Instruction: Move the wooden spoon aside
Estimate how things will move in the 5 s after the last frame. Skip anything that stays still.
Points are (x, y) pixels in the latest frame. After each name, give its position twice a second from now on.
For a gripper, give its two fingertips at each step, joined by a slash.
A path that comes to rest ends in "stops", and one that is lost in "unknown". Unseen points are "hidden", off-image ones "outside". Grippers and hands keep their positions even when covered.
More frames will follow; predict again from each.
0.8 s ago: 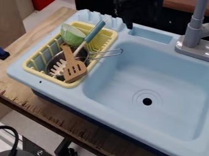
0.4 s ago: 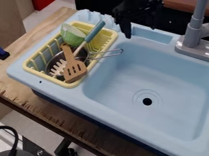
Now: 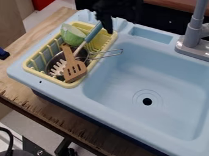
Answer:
wooden slotted spatula: (73, 65) (73, 65) (73, 65) (73, 65) (73, 65) (74, 65) (77, 62) (78, 49) (91, 28) (122, 12) (147, 20)
black robot gripper: (110, 33)/(135, 23) (84, 37)/(109, 25) (61, 49)/(86, 35) (61, 55)/(86, 41) (61, 63)/(86, 50) (64, 66)/(85, 56) (68, 64)/(83, 57) (68, 54)/(79, 46) (79, 35)/(88, 27) (111, 20)/(117, 12) (137, 26)/(142, 18)

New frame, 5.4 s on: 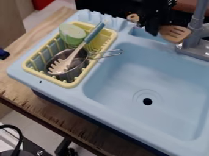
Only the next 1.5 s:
wooden slotted spatula: (164, 30) (162, 35) (162, 41) (162, 41)
black robot gripper: (154, 36)/(158, 27) (152, 39)/(158, 29) (150, 42)/(162, 27) (146, 34)/(160, 19)

